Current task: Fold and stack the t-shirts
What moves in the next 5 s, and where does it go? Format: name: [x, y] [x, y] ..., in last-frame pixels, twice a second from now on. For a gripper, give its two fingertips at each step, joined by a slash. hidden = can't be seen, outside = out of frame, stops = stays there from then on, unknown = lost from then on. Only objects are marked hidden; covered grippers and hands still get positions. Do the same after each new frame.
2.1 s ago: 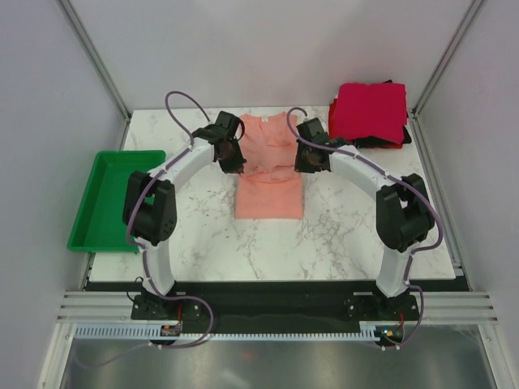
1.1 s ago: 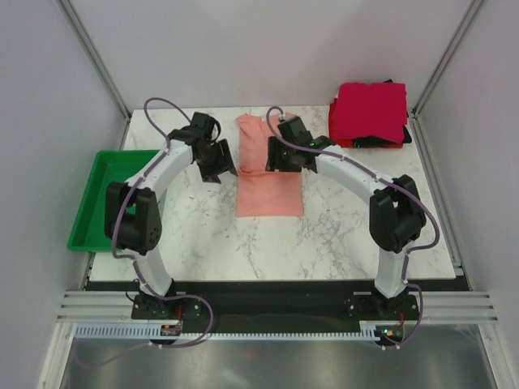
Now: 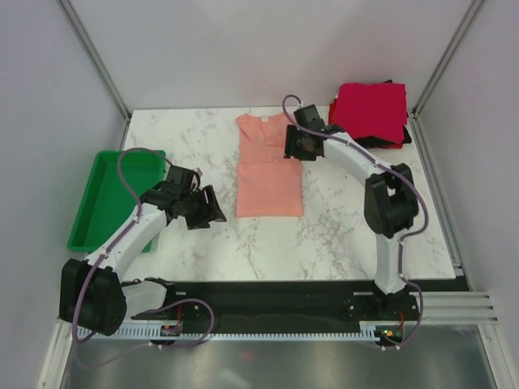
salmon pink t-shirt: [268, 166] [268, 166] [268, 166] [268, 166] [270, 180] [272, 203] [272, 204] [273, 203] [268, 193] stops
robot's left gripper: [210, 225]/[225, 219] [226, 219]/[238, 213] [233, 218]/[243, 213] [239, 216]/[244, 213] [243, 217]/[243, 217] [251, 242]/[251, 242] [244, 227]/[244, 227] [237, 197]/[237, 197] [230, 171]/[239, 165] [220, 173]/[235, 165] [201, 208]/[215, 201]
robot's right gripper: [286, 157]/[301, 158] [307, 214]/[318, 217] [298, 209]/[307, 212] [298, 212]/[301, 214] [301, 216]/[301, 216] [317, 228]/[317, 228] [320, 215]/[320, 215] [312, 187]/[312, 187] [293, 160]/[309, 164] [305, 180]/[324, 185] [293, 210]/[297, 211]

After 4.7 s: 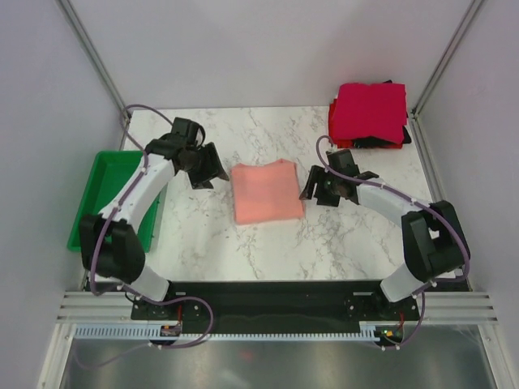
salmon pink t-shirt: [268, 193] [263, 195] [257, 198] [255, 199] [255, 199] [264, 195] [318, 151] [341, 126] [361, 105] [364, 111] [366, 112]
robot's left gripper: [213, 186]/[228, 179] [195, 213]/[210, 207] [185, 213]/[200, 209] [166, 211]/[182, 206] [158, 213]/[176, 207] stops
robot's right gripper: [301, 197]/[317, 202] [279, 220]/[287, 222] [291, 197]/[312, 204] [281, 188]/[298, 195] [288, 191]/[291, 192] [299, 178]/[299, 178] [335, 126]/[335, 126] [365, 93]/[365, 93] [382, 74]/[382, 74] [386, 82]/[386, 82] [394, 92]/[394, 92]

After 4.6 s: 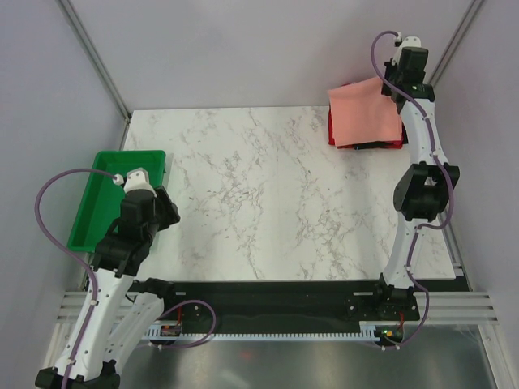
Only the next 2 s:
robot's right gripper: [390, 84]/[390, 84] [390, 99]/[390, 99] [399, 70]/[424, 79] [373, 81]/[398, 93] [316, 194]/[339, 196]

